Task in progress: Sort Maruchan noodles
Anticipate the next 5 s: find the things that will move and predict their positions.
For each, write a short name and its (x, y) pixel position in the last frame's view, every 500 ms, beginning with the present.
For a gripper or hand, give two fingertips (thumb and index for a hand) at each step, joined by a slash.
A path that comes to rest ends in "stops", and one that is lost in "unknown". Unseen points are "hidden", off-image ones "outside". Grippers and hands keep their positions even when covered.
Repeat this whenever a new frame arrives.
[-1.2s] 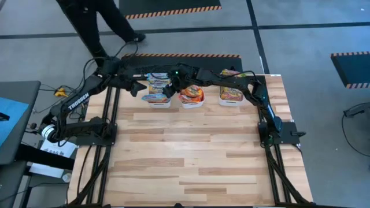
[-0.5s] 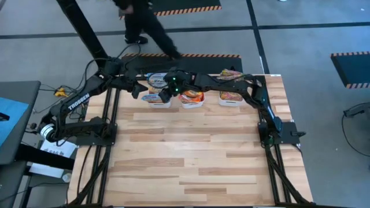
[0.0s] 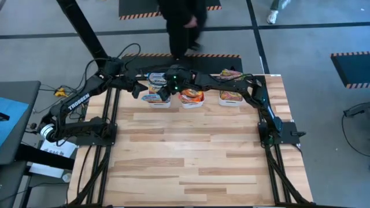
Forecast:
passerby's hand: (190, 24)/(185, 27) (220, 35)/(216, 37) (291, 69)/(286, 73) (345, 133)/(344, 139) (343, 168)/(348, 178) outside outside outside outside outside outside
robot's left gripper: (148, 88)/(148, 88) (148, 87)/(148, 87) (148, 87)/(148, 87) (148, 88)/(148, 88) (150, 94)/(150, 94) (149, 108)/(149, 108) (149, 115)/(149, 115) (151, 121)/(151, 121) (151, 119)/(151, 119) (150, 120)/(150, 120) (148, 121)/(148, 121)
robot's right gripper: (156, 93)/(159, 90) (159, 98)/(162, 95) (161, 96)/(165, 94) (162, 90)/(166, 87) (173, 94)/(175, 89) (188, 97)/(190, 92) (203, 109)/(204, 104) (213, 111)/(215, 108) (218, 114)/(220, 110) (221, 117)/(222, 114) (221, 119)/(223, 115)

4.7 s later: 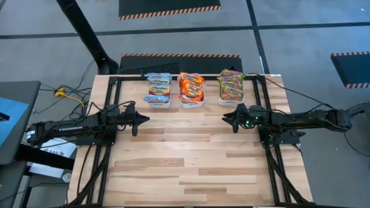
robot's right gripper: (221, 119)/(223, 115) (221, 119)/(223, 115) (225, 118)/(226, 115) (229, 114)/(230, 110) stops

